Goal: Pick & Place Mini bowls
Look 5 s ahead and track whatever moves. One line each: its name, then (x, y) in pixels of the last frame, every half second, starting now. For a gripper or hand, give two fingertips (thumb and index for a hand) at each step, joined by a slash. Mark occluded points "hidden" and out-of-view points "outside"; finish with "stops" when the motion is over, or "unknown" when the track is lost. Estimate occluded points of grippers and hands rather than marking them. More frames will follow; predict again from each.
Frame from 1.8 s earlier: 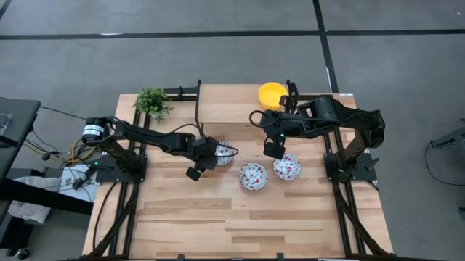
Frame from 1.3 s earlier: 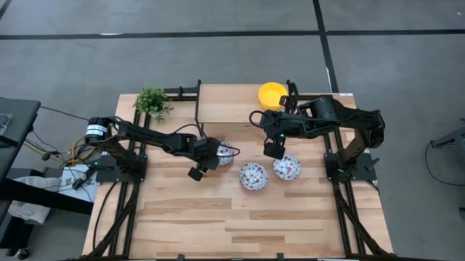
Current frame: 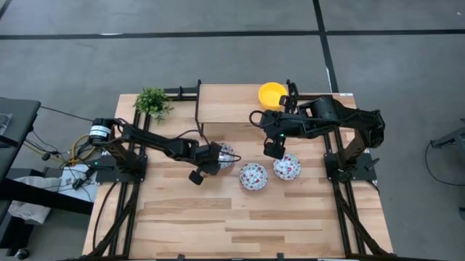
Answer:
floral patterned mini bowl: (222, 155) (222, 156) (216, 147) (209, 141) (211, 130) (215, 118) (219, 111) (221, 107) (223, 102) (222, 98) (223, 98)
robot's left gripper: (216, 167)/(215, 168) (217, 171)/(217, 172) (215, 160)/(215, 160) (205, 156)/(205, 156) (204, 136)/(204, 136) (211, 126)/(210, 127) (213, 125)/(213, 125) (221, 116)/(220, 116) (220, 115)/(220, 116) (220, 112)/(220, 113) (221, 111)/(220, 113)
robot's right gripper: (265, 128)/(266, 125) (262, 132)/(264, 128) (263, 160)/(265, 156) (241, 198)/(244, 196) (222, 210)/(225, 208) (227, 203)/(230, 201) (251, 194)/(254, 193) stops

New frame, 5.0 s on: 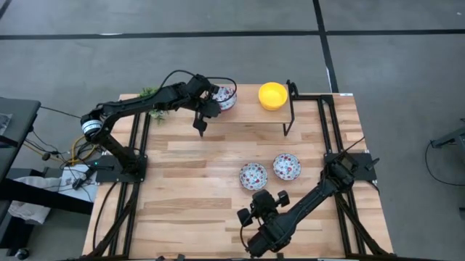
robot's left gripper: (221, 111)/(220, 113) (221, 110)/(220, 114) (220, 107)/(219, 113) (220, 107)/(218, 114) (218, 103)/(216, 110) (214, 104)/(213, 112) (210, 114)/(207, 121) (208, 114)/(207, 122) (198, 143)/(196, 151) (191, 168)/(189, 176) (197, 160)/(196, 169)
robot's right gripper: (254, 195)/(257, 194) (254, 195)/(257, 194) (255, 196)/(258, 194) (256, 197)/(259, 196) (255, 198)/(258, 197) (255, 199)/(258, 198) (256, 201)/(259, 200) (258, 204)/(261, 202) (256, 197)/(258, 194) (264, 164)/(266, 161) (269, 141)/(271, 138)

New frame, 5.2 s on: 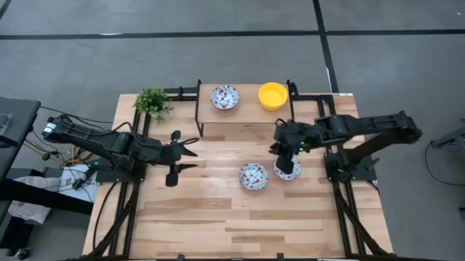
robot's left gripper: (198, 157)/(198, 165) (209, 160)/(209, 168) (232, 163)/(232, 171) (241, 170)/(240, 178) (241, 175)/(239, 183) (241, 178)/(238, 184) (242, 175)/(238, 181) (243, 177)/(238, 183) (243, 178)/(239, 184) stops
robot's right gripper: (269, 152)/(270, 149) (287, 170)/(287, 167) (296, 172)/(296, 169) stops

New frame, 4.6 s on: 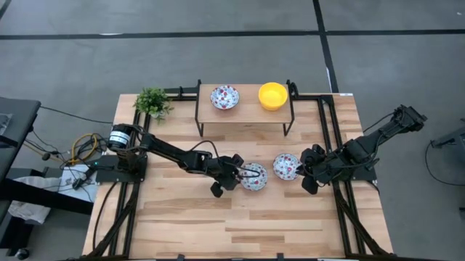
floral patterned mini bowl: (254, 176) (251, 177) (248, 167) (240, 138) (223, 99) (219, 85) (222, 88) (224, 91) (224, 93) stops
robot's left gripper: (242, 180)/(240, 182) (241, 182)/(241, 183) (242, 183)/(242, 183) (237, 154)/(237, 154) (223, 114)/(223, 114) (218, 99)/(218, 99) (221, 102)/(221, 102) (220, 105)/(220, 105) stops
robot's right gripper: (296, 173)/(297, 170) (296, 173)/(297, 170) (295, 170)/(296, 168) (294, 171)/(295, 168) (291, 168)/(292, 165) (286, 161)/(288, 159) stops

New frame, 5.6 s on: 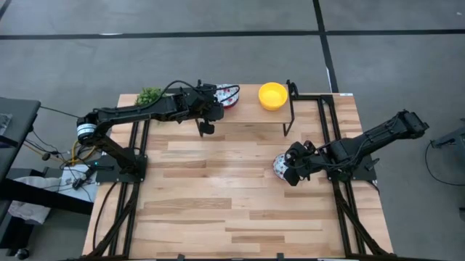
robot's left gripper: (222, 105)/(222, 110) (223, 105)/(223, 110) (222, 103)/(222, 108) (223, 89)/(224, 95) (228, 74)/(231, 79) (233, 72)/(235, 76) (233, 69)/(233, 73) (236, 71)/(236, 74) (235, 77)/(235, 81) (235, 76)/(235, 79) (233, 67)/(234, 70)
robot's right gripper: (284, 164)/(285, 161) (284, 164)/(285, 161) (284, 164)/(286, 162) (284, 164)/(285, 161) (283, 157)/(285, 154) (283, 146)/(284, 144) stops

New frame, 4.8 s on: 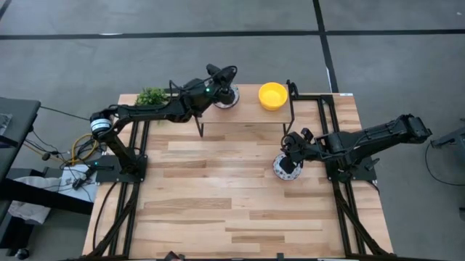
human hand: outside outside outside outside (283, 259)/(285, 254) (280, 257)/(283, 250) (269, 252)/(274, 244) (264, 249)/(270, 240) (272, 255)/(277, 249) outside outside
robot's left gripper: (234, 70)/(235, 73) (226, 62)/(228, 66) (218, 90)/(220, 95) (211, 122)/(211, 127) (210, 127)/(209, 133) (210, 127)/(209, 133) (213, 119)/(213, 124) (217, 120)/(217, 125) (217, 120)/(217, 125) (217, 116)/(217, 121) (203, 127)/(203, 133)
robot's right gripper: (281, 149)/(282, 147) (273, 147)/(275, 145) (271, 102)/(273, 100) (252, 65)/(255, 62) (241, 56)/(243, 54) (239, 54)/(241, 51) (234, 60)/(235, 57) (235, 60)/(236, 57) (238, 53)/(240, 51) (247, 60)/(250, 57) (285, 122)/(286, 119)

